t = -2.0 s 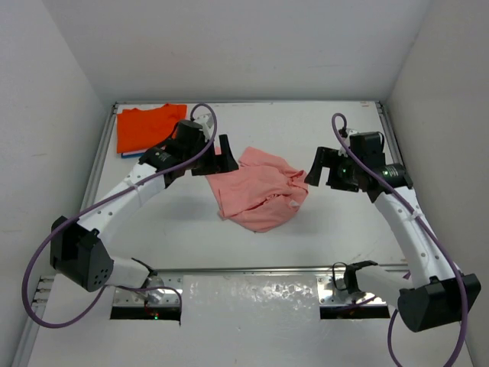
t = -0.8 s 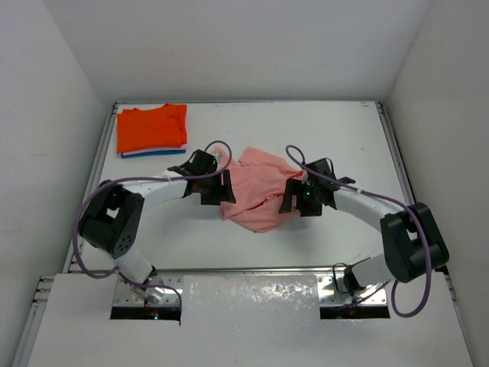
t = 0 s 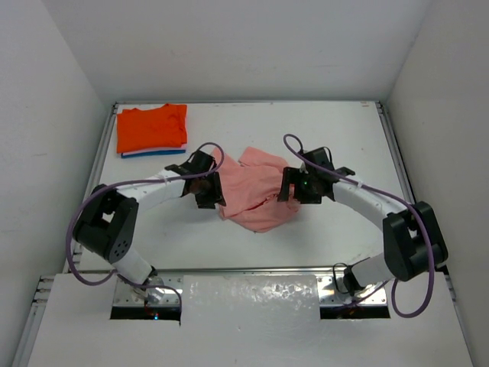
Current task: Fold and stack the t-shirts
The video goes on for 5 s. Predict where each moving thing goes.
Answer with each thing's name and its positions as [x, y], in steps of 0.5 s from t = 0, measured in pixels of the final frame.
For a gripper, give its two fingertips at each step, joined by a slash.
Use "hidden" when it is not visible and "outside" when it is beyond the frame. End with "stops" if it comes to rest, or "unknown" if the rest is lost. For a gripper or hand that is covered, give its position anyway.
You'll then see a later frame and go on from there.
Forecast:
pink t-shirt: [258, 190] [258, 190] [259, 189] [261, 186] [266, 175] [268, 176] [279, 187] [280, 189] [285, 191] [278, 185] [276, 185]
robot's left gripper: [216, 207]/[225, 204] [221, 213]/[228, 211] [226, 201]/[228, 200] [226, 195]/[228, 194] [212, 174]/[214, 173] [209, 153]/[217, 149] [208, 188]/[223, 183] [216, 171]/[232, 168] [230, 167]/[232, 167] [218, 140]/[219, 139] [214, 156]/[216, 156]
robot's right gripper: [279, 199]/[300, 201] [281, 198]/[303, 199] [280, 200]/[301, 201] [286, 203]/[286, 203] [327, 169]/[328, 169] [352, 146]/[353, 146] [357, 175]/[358, 175] [359, 199]/[360, 199] [350, 203]/[372, 208] [333, 195]/[349, 197] [324, 217]/[336, 220]

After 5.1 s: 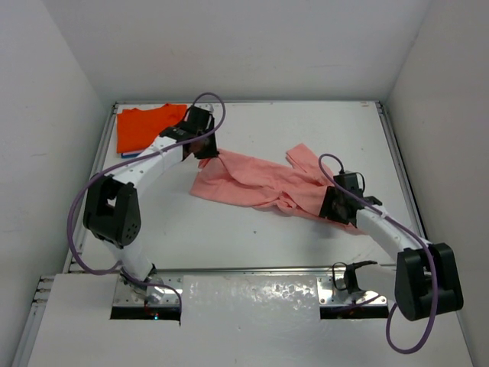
pink t-shirt: [276, 186] [276, 186] [276, 186] [276, 186] [279, 177] [280, 167] [283, 164] [280, 165] [272, 177] [287, 187] [288, 190]
robot's left gripper: [215, 155]/[217, 154] [216, 154]/[218, 154] [217, 154]/[219, 154] [217, 153]/[219, 152] [214, 142]/[215, 142] [192, 119]/[194, 119] [215, 131]/[216, 131] [200, 113]/[202, 112] [203, 118]/[205, 118] [211, 155]/[231, 149] [201, 189]/[217, 186]
robot's right gripper: [322, 214]/[333, 217] [320, 207]/[330, 211] [317, 208]/[326, 211] [316, 210]/[322, 212] [337, 163]/[337, 163] [374, 142]/[374, 142] [381, 152]/[381, 153] [390, 147]/[391, 147] [394, 155]/[394, 155] [390, 162]/[390, 162] [379, 164]/[380, 164]

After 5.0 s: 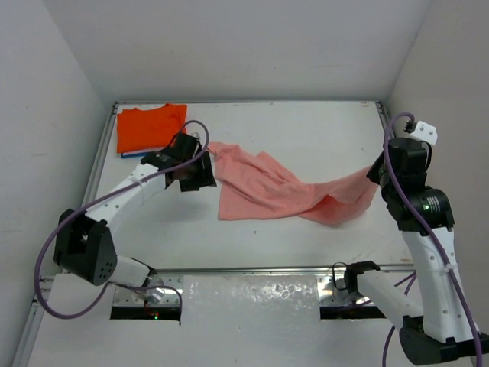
pink t-shirt: [288, 190] [288, 192] [288, 193] [288, 193] [288, 190] [278, 178] [260, 183] [269, 185] [256, 134] [212, 98] [207, 112]
robot's left gripper: [200, 188]/[216, 184] [207, 215]/[220, 211] [214, 219]/[226, 215] [218, 217]/[229, 214] [222, 203]/[224, 203] [175, 100]/[177, 98] [130, 103]/[131, 101] [197, 91]/[199, 90] [178, 38]/[179, 36] [187, 61]/[188, 60] [195, 88]/[197, 87]
robot's right gripper: [380, 164]/[380, 164] [370, 170]/[371, 170] [372, 173]/[373, 173] [374, 173]/[375, 173] [376, 171]/[377, 171] [423, 129]/[424, 129] [477, 133]/[478, 133] [371, 93]/[372, 93] [422, 40]/[422, 40] [383, 96]/[384, 96] [287, 152]/[297, 156]

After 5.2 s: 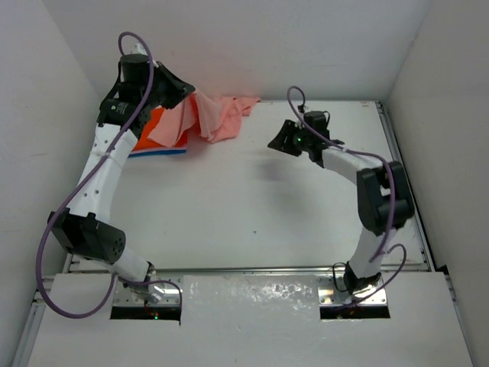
pink t-shirt: [205, 117] [205, 117] [205, 117] [221, 124] [253, 143] [265, 154] [266, 159] stops
robot's left gripper: [192, 89]/[194, 87] [187, 93]/[189, 92] [183, 93]/[185, 92] [186, 110]/[188, 108] [195, 150]/[197, 149] [192, 171]/[194, 170] [195, 168]/[197, 167] [198, 164]/[200, 163] [198, 159]/[200, 158] stops
robot's right gripper: [270, 145]/[279, 148] [249, 128]/[255, 131] [228, 132]/[234, 134] [270, 141]/[271, 141] [324, 167]/[324, 167] [340, 188]/[342, 189] [334, 187]/[346, 187] [344, 209]/[353, 213] [342, 203]/[353, 207] [348, 199]/[358, 202] [338, 210]/[347, 213]

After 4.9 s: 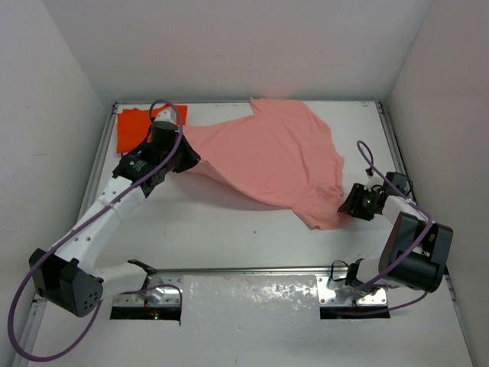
pink t-shirt: [267, 159] [267, 159] [267, 159] [267, 158] [267, 158] [267, 158] [269, 155] [284, 158] [299, 176] [293, 162] [278, 106]
robot's left gripper: [197, 157]/[199, 156] [198, 153]/[200, 152] [200, 149]/[202, 149] [202, 143]/[204, 142] [204, 143]/[206, 143] [205, 144]/[207, 144] [204, 144]/[206, 144] [206, 150]/[207, 149] [188, 168]/[190, 167] [208, 120]/[209, 119] [193, 40]/[194, 38]
robot's right gripper: [339, 210]/[347, 213] [339, 216]/[348, 219] [339, 225]/[348, 229] [338, 230]/[347, 235] [344, 225]/[352, 229] [339, 223]/[346, 226] [342, 222]/[342, 222] [379, 194]/[379, 194] [409, 205]/[409, 205] [384, 129]/[385, 129] [380, 66]/[380, 66]

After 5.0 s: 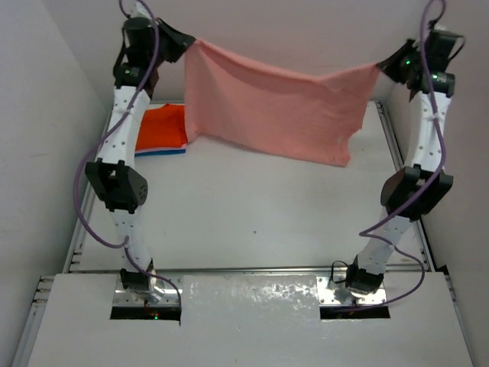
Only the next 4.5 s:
pink t-shirt: [277, 107] [296, 111] [277, 178] [277, 184] [277, 187] [277, 187] [278, 186] [281, 184] [290, 177] [290, 177]
robot's left gripper: [193, 39]/[194, 38] [195, 124]/[197, 123] [186, 200]/[188, 199] [184, 222]/[191, 216] [172, 177]/[187, 167] [195, 169]/[209, 163] [210, 164]/[223, 160] [219, 153]/[231, 149] [229, 141]/[241, 137] [212, 127]/[227, 123]
robot's right gripper: [380, 66]/[380, 66] [390, 114]/[390, 114] [372, 207]/[373, 207] [371, 238]/[377, 243] [374, 208]/[384, 216] [344, 171]/[351, 175] [339, 156]/[346, 160] [344, 157]/[351, 161] [355, 153]/[361, 158] [352, 164]/[360, 170]

